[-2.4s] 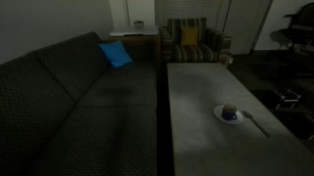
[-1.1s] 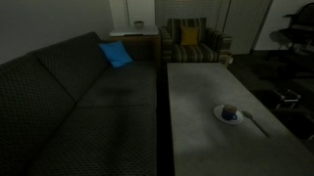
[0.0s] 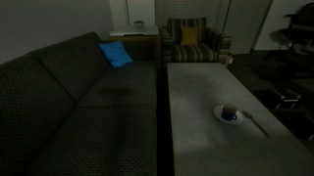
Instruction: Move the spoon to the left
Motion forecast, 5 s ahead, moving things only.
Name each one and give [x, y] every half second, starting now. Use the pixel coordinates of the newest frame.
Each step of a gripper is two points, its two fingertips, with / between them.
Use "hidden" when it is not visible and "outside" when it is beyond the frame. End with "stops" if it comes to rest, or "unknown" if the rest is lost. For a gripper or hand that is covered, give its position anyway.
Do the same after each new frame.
gripper: outside outside outside outside outside outside outside outside outside [312, 55]/[294, 53] [297, 75]/[278, 73]

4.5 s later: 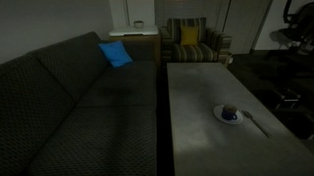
gripper: [311, 56]/[292, 55] [296, 76]/[277, 75] [291, 77]/[274, 77] [286, 77]/[269, 77] [280, 97]/[263, 98] [276, 116]/[260, 117] [274, 116]/[259, 117] [275, 114]/[260, 118] [276, 125]/[262, 129] [266, 116]/[253, 123] [268, 113]/[257, 121]

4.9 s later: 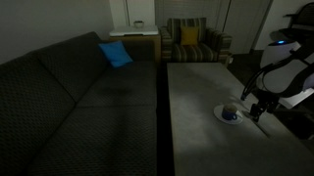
gripper: [268, 113]/[256, 121] [270, 114]/[259, 123] [271, 123]/[259, 128] [271, 119]/[257, 123] [269, 115]/[254, 120] [263, 115]/[248, 120] [276, 122]/[262, 126] [279, 124]/[265, 129] [276, 126]/[263, 132] [274, 128]/[263, 134] [268, 131]/[264, 134]

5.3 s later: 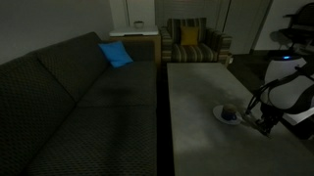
metal spoon: [256, 126] [260, 123] [271, 118] [264, 103] [252, 92] [245, 88] [241, 84] [235, 87] [231, 107] [233, 126] [231, 133]
gripper: [266, 132]/[264, 134] [268, 132]/[265, 134] [280, 126]/[277, 127] [272, 111]/[269, 112] [258, 101]/[256, 102] [251, 98]/[249, 99] [252, 90]/[249, 92] [244, 93]/[243, 94] [242, 113]/[242, 115] [243, 134]/[244, 137] [243, 135]/[244, 138]

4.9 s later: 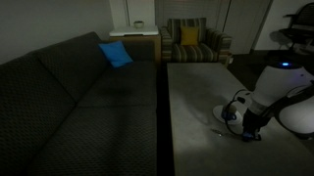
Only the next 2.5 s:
gripper: [244, 137]/[245, 140] [241, 131]/[242, 134] [241, 133]/[243, 135] [243, 134]/[249, 140] [243, 133]/[257, 147] [246, 128]/[260, 143]

